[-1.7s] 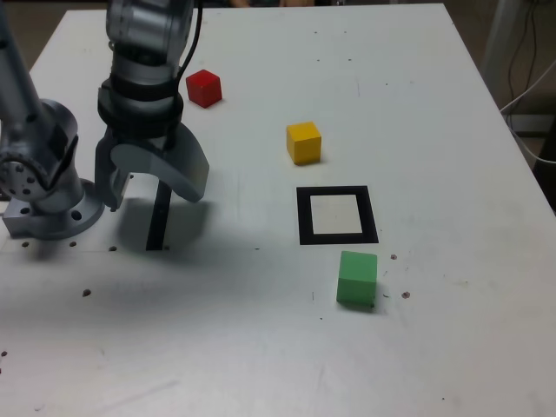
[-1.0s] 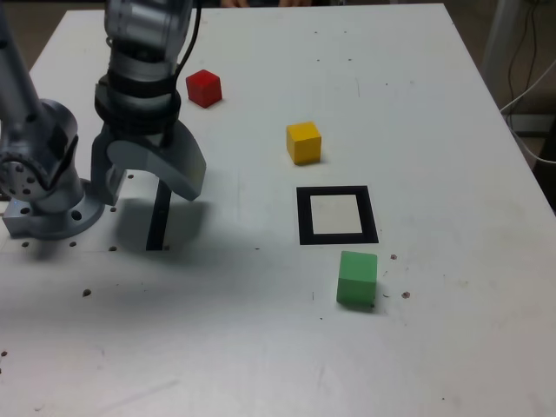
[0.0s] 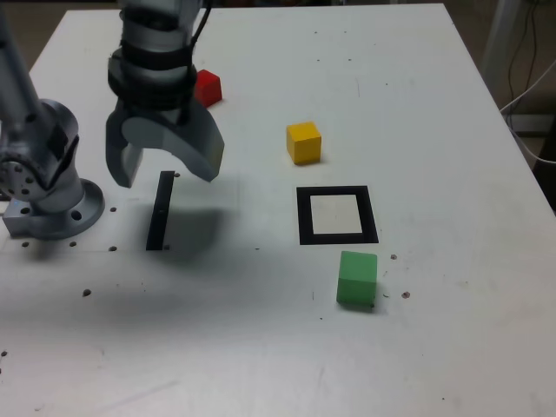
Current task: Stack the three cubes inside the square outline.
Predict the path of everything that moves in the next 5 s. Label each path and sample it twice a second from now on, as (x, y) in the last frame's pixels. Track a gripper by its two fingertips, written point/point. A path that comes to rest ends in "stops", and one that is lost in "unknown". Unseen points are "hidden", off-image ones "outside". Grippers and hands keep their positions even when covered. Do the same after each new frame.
gripper: (210, 194)/(133, 175) (231, 151)/(157, 136) (236, 118)/(168, 107) (233, 95)/(171, 88) (233, 83)/(174, 78) (232, 70)/(180, 71) (223, 88)/(173, 86) (220, 101)/(177, 98) (203, 97)/(185, 96) stops

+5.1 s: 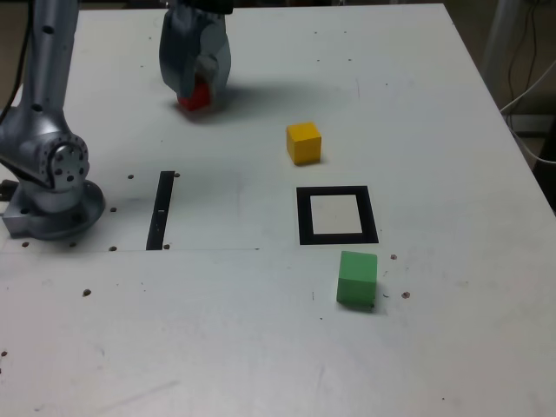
red cube: (194, 92) (220, 79) (249, 85) (285, 115) (313, 152) (323, 184) (328, 202) (333, 204) stops
gripper: (204, 97)/(186, 96) (226, 80)/(205, 78) (259, 94)/(234, 91) (299, 121)/(273, 116) (324, 164)/(297, 157) (333, 197)/(307, 189) (341, 216)/(313, 207) (384, 229)/(317, 206) (378, 207)/(308, 185) (356, 146)/(287, 131) (336, 131)/(272, 117)

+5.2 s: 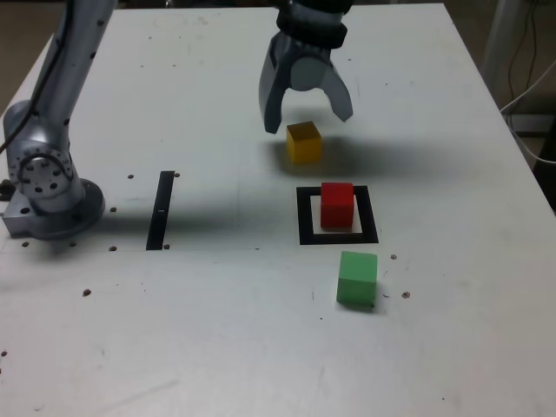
yellow cube: (304, 142) (304, 142) (304, 143) (303, 144) (302, 149) (316, 133) (330, 149) (334, 163) (338, 174) (339, 181) (340, 183)
gripper: (336, 141)/(274, 127) (326, 165)/(280, 154) (306, 164)/(285, 159) (308, 162)/(287, 158) (306, 167)/(284, 162) (323, 152)/(298, 146) (337, 170)/(311, 163) (341, 186)/(316, 179) (343, 193)/(317, 185) (382, 210)/(316, 189) (384, 194)/(310, 172)

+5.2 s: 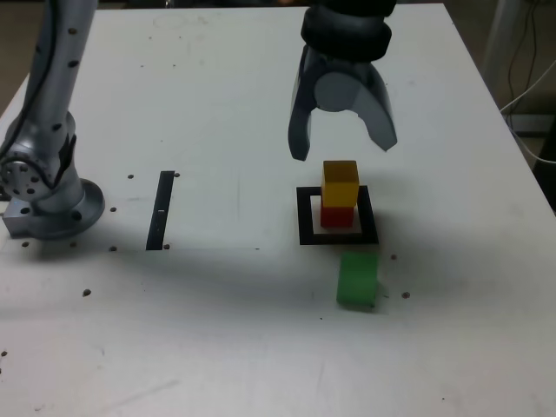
green cube: (357, 279) (357, 279) (357, 279) (357, 279) (357, 279) (353, 277) (338, 256) (328, 191) (330, 140) (339, 140) (343, 152)
gripper: (384, 169)/(305, 151) (395, 198)/(308, 174) (397, 260)/(309, 229) (394, 303)/(312, 273) (366, 317)/(317, 299) (353, 308)/(326, 299) (348, 299)/(321, 289) (332, 220)/(301, 212) (344, 166)/(314, 161) (350, 172)/(322, 166) (356, 182)/(327, 176)

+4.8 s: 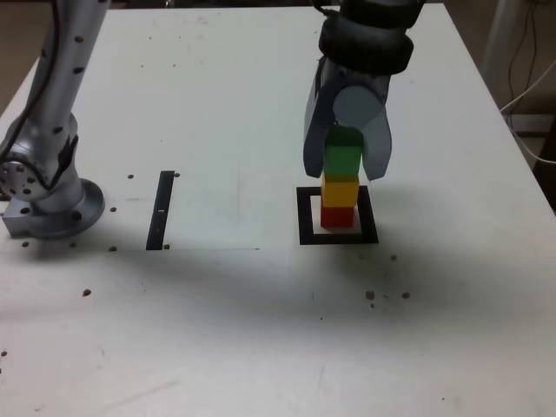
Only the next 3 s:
gripper: (352, 179)/(325, 173) (401, 192)/(324, 174) (398, 191)/(317, 171) (364, 134)/(279, 122) (285, 147)/(203, 138) (224, 203)/(146, 191) (209, 213)/(133, 200)

